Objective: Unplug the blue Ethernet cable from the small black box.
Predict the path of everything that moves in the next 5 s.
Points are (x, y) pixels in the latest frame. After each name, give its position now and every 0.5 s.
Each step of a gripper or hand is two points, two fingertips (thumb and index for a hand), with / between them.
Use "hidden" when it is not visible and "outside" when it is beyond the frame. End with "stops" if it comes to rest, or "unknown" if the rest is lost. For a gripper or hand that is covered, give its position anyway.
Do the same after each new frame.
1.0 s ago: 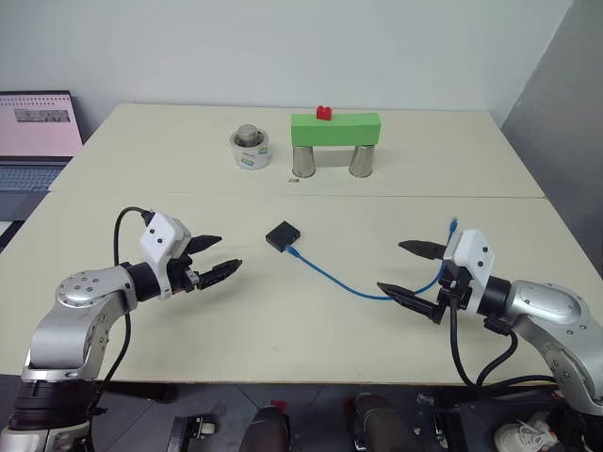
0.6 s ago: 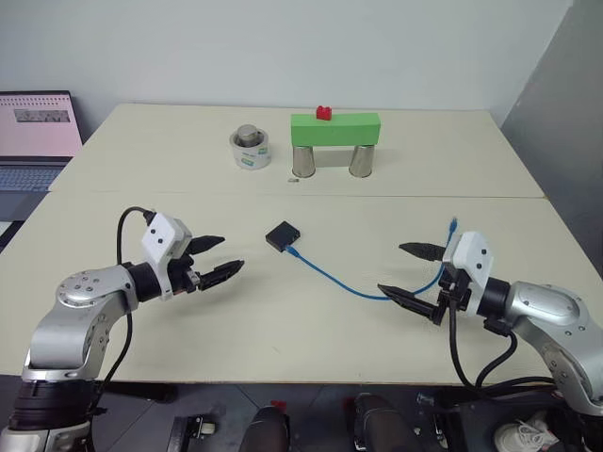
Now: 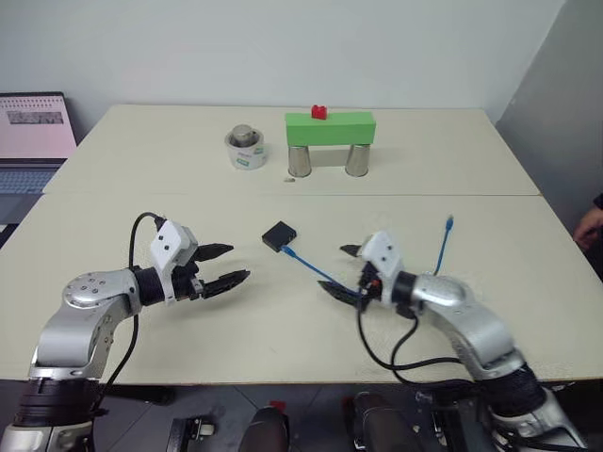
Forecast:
small black box: (283, 236) (283, 236) (286, 238) (314, 247) (332, 253) (345, 250) (312, 255) (301, 261) (305, 268) (312, 273) (315, 268)
blue Ethernet cable: (379, 271) (379, 271) (383, 272) (411, 276) (428, 278) (441, 276) (426, 269) (421, 267) (423, 270) (428, 272) (431, 271)
left gripper: (234, 248)/(251, 272) (224, 245)/(240, 270) (235, 242)/(251, 268) (249, 249)/(263, 276) (259, 255)/(272, 282) (269, 260)/(282, 283) (292, 251)/(301, 269) (307, 256)/(311, 269) (311, 266)/(312, 273) (317, 272)/(317, 278) (320, 266)/(320, 273)
right gripper: (339, 248)/(318, 281) (307, 245)/(285, 266) (314, 259)/(311, 263) (339, 264)/(336, 268) (350, 266)/(347, 270) (358, 260)/(354, 265) (331, 256)/(332, 264) (321, 259)/(323, 268) (331, 265)/(334, 282) (346, 267)/(345, 293) (343, 260)/(336, 283)
human hand: (574, 238)/(579, 249) (566, 234)/(575, 246) (575, 236)/(583, 248) (571, 233)/(580, 244) (565, 228)/(574, 239) (560, 223)/(568, 234) (558, 223)/(566, 233) (558, 223)/(566, 233) (561, 224)/(570, 234) stops

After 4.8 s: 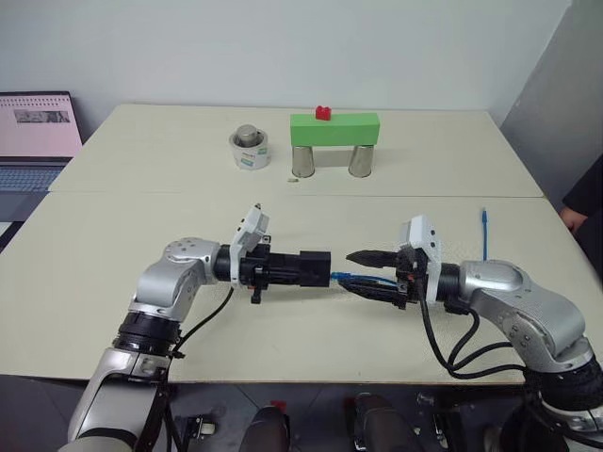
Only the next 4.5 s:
small black box: (315, 268) (316, 268) (318, 269) (318, 273) (299, 283) (293, 276) (261, 226) (243, 213) (230, 213) (225, 213)
blue Ethernet cable: (431, 271) (431, 271) (430, 271) (429, 273) (435, 277) (461, 263) (467, 260) stops
left gripper: (319, 266)/(319, 273) (321, 266)/(321, 273) (322, 267)/(321, 274) (323, 271)/(322, 278) (305, 281)/(304, 288) (298, 273)/(297, 279) (263, 221)/(269, 229) (236, 216)/(251, 223) (214, 224)/(237, 231) (198, 237)/(225, 246)
right gripper: (346, 257)/(338, 282) (340, 264)/(334, 286) (336, 269)/(332, 289) (337, 276)/(334, 286) (350, 278)/(348, 285) (390, 237)/(387, 242) (376, 222)/(362, 246) (364, 225)/(348, 255) (356, 232)/(341, 263) (362, 239)/(347, 269)

